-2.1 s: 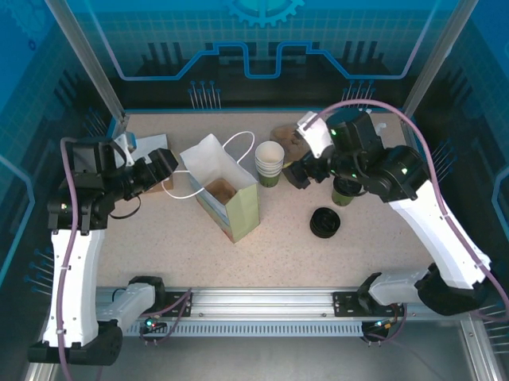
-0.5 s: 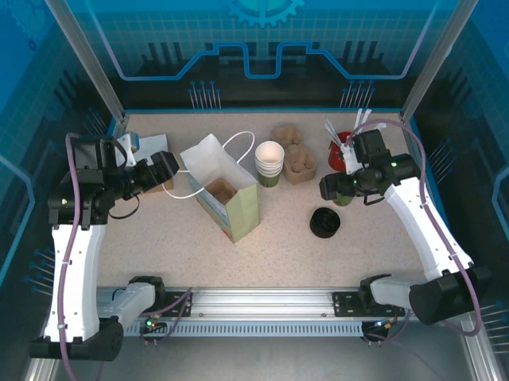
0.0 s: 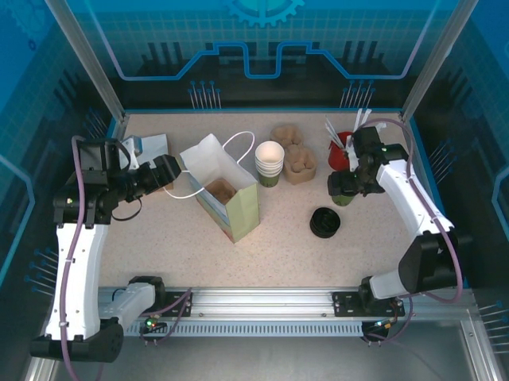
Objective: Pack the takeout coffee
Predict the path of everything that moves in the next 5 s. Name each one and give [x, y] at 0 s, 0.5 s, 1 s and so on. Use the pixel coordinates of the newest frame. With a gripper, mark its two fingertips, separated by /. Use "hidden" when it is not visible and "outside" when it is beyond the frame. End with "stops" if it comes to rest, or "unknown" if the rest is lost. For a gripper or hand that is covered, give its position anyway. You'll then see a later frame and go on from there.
green coffee cup with black lid: [345, 191] [345, 191] [345, 191] [345, 192] [345, 192] [345, 192] [345, 192] [346, 188] [340, 168] [297, 162] [246, 169]
robot's left gripper: [154, 179]/[177, 167] [154, 180]/[179, 166] [154, 180]/[179, 167] [154, 180]/[179, 167] [154, 180]/[179, 167] [154, 180]/[179, 167] [154, 180]/[179, 167] [154, 180]/[179, 167] [161, 172]/[185, 159] [175, 162]/[194, 154] [189, 163]/[201, 158]
robot's right gripper: [335, 191]/[365, 189] [336, 188]/[365, 188] [333, 185]/[361, 184] [334, 184]/[362, 183] [334, 183]/[363, 181] [332, 186]/[360, 184] [332, 190]/[357, 188] [335, 188]/[359, 186] [334, 168]/[360, 164] [291, 167]/[316, 155] [236, 180]/[258, 162]

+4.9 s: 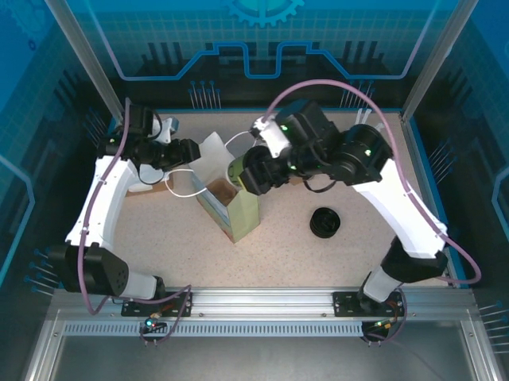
green coffee cup with black lid: [249, 168] [232, 174] [230, 182] [228, 190] [225, 188] [228, 190] [235, 195] [236, 197] stops
paper bag with white handles: [224, 188] [234, 192] stops
brown pulp cup carrier: [226, 198] [235, 202] stops
robot's left gripper: [185, 161]/[199, 155] [196, 171]/[207, 166] [197, 177]/[208, 172] [197, 178]/[208, 173] [198, 178]/[208, 173] [197, 178]/[208, 173] [195, 179]/[206, 174] stops
robot's right gripper: [246, 178]/[269, 161] [226, 181]/[249, 164] [225, 193]/[246, 177] [224, 194]/[245, 179] [218, 191]/[239, 176] [221, 191]/[242, 177] [233, 197]/[253, 181] [234, 199]/[254, 184] [236, 205]/[255, 190] [237, 208]/[256, 193] [237, 208]/[256, 194]

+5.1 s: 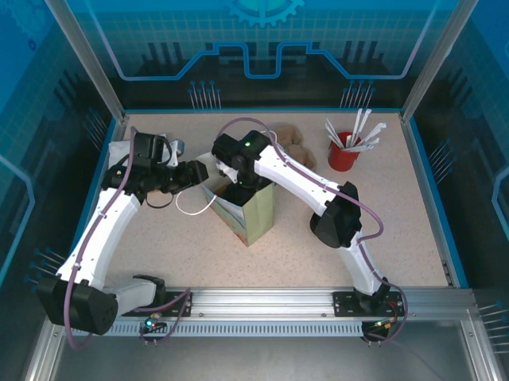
green coffee cup with black lid: [239, 200] [241, 201] [243, 201] [243, 201] [245, 200] [246, 203] stops
robot's right gripper: [238, 209]/[257, 195] [239, 212]/[257, 197] [240, 212]/[258, 198] [240, 213]/[258, 198] [241, 211]/[259, 196] [244, 216]/[262, 201] [245, 219]/[262, 205] stops

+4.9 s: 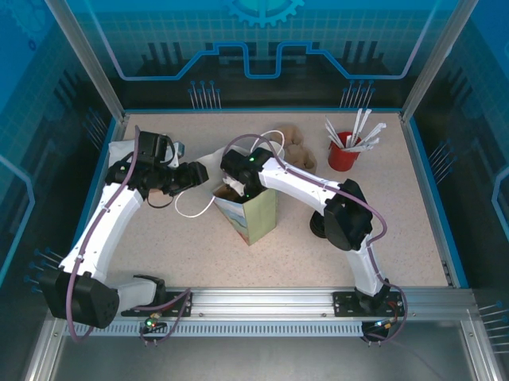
robot's left gripper: [190, 184]/[206, 178] [193, 185]/[207, 178] [194, 184]/[209, 178] [194, 185]/[209, 178] [192, 180]/[211, 172] [180, 165]/[203, 157] [160, 177]/[186, 169] [160, 180]/[187, 172] stops
robot's right gripper: [243, 221]/[263, 205] [240, 219]/[262, 202] [235, 205]/[258, 188] [232, 193]/[257, 176] [243, 172]/[266, 157] [303, 161]/[328, 151] [319, 147]/[339, 140] [321, 139]/[334, 133] [326, 136]/[334, 132] [330, 140]/[332, 139] [338, 132]/[338, 131]

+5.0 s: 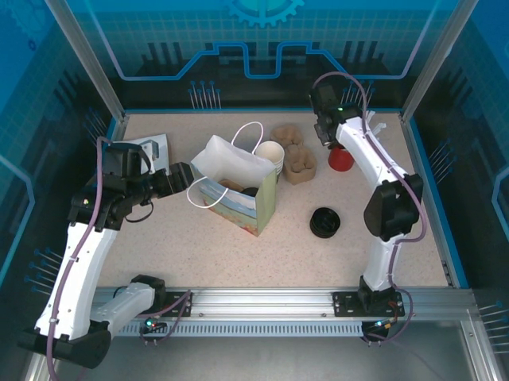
white wrapped straw: hidden hidden [340, 130] [282, 146] [240, 165] [219, 174] hidden hidden hidden hidden hidden
robot's left gripper: [162, 182]/[188, 173] [164, 182]/[190, 174] [165, 182]/[191, 174] [163, 180]/[189, 172] [159, 183]/[186, 174] [158, 183]/[185, 175] [156, 183]/[182, 172] [139, 176]/[162, 166] [152, 168]/[170, 165] [155, 161]/[169, 161] [158, 164]/[169, 164]
robot's right gripper: [338, 132]/[339, 131] [342, 131]/[342, 131] [345, 130]/[346, 130] [306, 145]/[306, 145] [251, 158]/[251, 157] [221, 169]/[226, 164] [244, 148]/[258, 137] [304, 164]/[329, 149] [315, 180]/[341, 168] stops

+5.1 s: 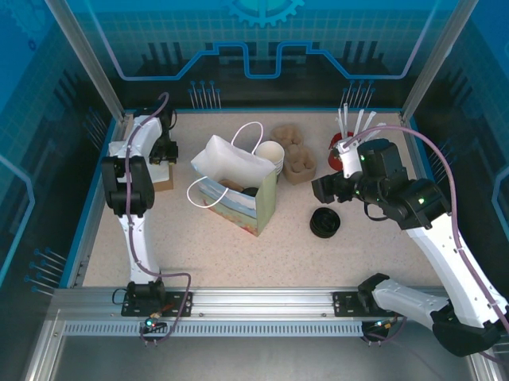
white paper napkin: [139, 161] [139, 161] [143, 161] [153, 161] [164, 138] [170, 124] [171, 130] [177, 95] [222, 100] [235, 125] [223, 142]
robot's left gripper: [159, 164]/[169, 164] [162, 164]/[166, 164] [161, 157]/[161, 157] [152, 140]/[152, 140] [139, 104]/[139, 104] [138, 98]/[138, 98] [141, 100]/[141, 100] [131, 117]/[154, 115] [135, 153]/[158, 150] [145, 167]/[164, 160] [146, 166]/[164, 160]
robot's right gripper: [317, 182]/[343, 172] [315, 182]/[341, 172] [315, 182]/[341, 172] [308, 182]/[332, 170] [279, 162]/[301, 145] [195, 138]/[215, 119] [181, 137]/[186, 134] [184, 91]/[185, 91] [220, 73]/[221, 72] [239, 107]/[239, 106] [229, 127]/[229, 127]

